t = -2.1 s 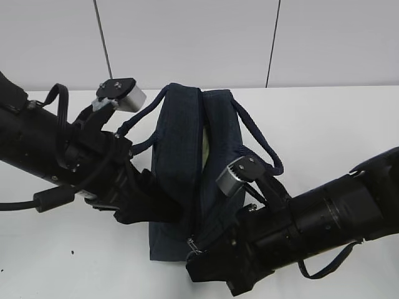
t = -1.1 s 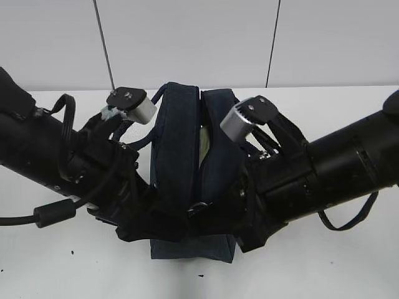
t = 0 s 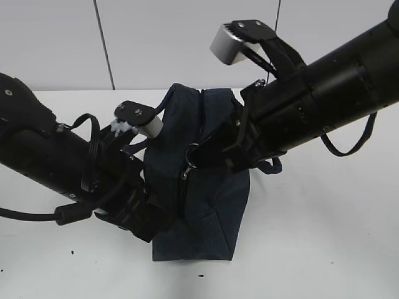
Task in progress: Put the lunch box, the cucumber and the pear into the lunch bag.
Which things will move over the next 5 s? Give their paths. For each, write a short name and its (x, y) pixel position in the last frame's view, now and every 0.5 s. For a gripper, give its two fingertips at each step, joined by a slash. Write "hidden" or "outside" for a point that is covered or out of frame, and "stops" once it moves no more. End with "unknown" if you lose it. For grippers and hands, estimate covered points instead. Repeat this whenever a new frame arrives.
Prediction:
dark blue lunch bag: (197, 172) (197, 173) (198, 175) (199, 175) (199, 179) (198, 184) (198, 184) (198, 185) (197, 186) (188, 183) (182, 176)
robot's left gripper: (171, 224)/(172, 225) (170, 226)/(170, 227) (166, 232)/(166, 233) (166, 233)/(166, 233) (164, 243)/(164, 244) (144, 236)/(156, 253) (119, 142)/(140, 152) (159, 104)/(182, 107) (176, 106)/(195, 109) (181, 110)/(182, 110) (185, 98)/(186, 99)
robot's right gripper: (196, 162)/(196, 161) (200, 139)/(200, 139) (208, 109)/(208, 109) (207, 85)/(207, 85) (216, 67)/(216, 67) (215, 72)/(215, 72) (215, 73)/(215, 73) (214, 73)/(214, 73) (213, 75)/(213, 75) (210, 70)/(210, 70) (212, 80)/(212, 80)

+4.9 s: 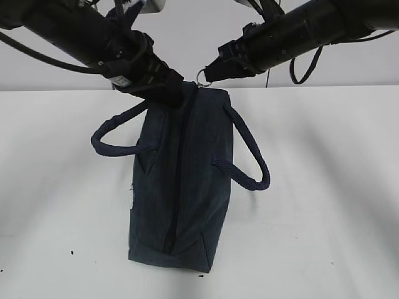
dark blue lunch bag: (181, 176) (183, 176) (179, 171) (179, 171) (177, 165) (178, 159) (186, 159) (186, 159) (181, 159) (177, 158) (173, 158)
robot's left gripper: (181, 101)/(182, 101) (189, 99)/(190, 99) (188, 96)/(189, 97) (188, 99)/(188, 100) (195, 95)/(196, 95) (196, 82)/(197, 83) (211, 87)/(212, 87) (207, 84)/(211, 85) (177, 69)/(193, 71) (128, 47)/(147, 52) (57, 40)/(80, 47)
robot's right gripper: (210, 77)/(210, 77) (212, 87)/(213, 87) (213, 72)/(213, 72) (212, 69)/(213, 69) (219, 81)/(219, 81) (219, 90)/(219, 90) (234, 89)/(235, 89) (240, 90)/(250, 90) (260, 73)/(273, 71) (287, 67)/(306, 66) (328, 16)/(354, 15)

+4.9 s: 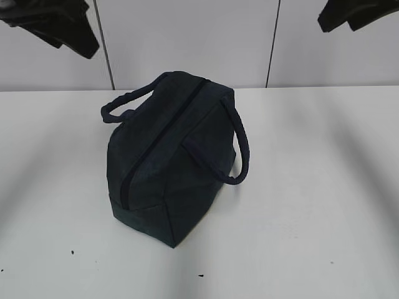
robot's left gripper: (71, 45)/(94, 52) outside outside stops
robot's right gripper: (320, 26)/(345, 25) outside outside stops

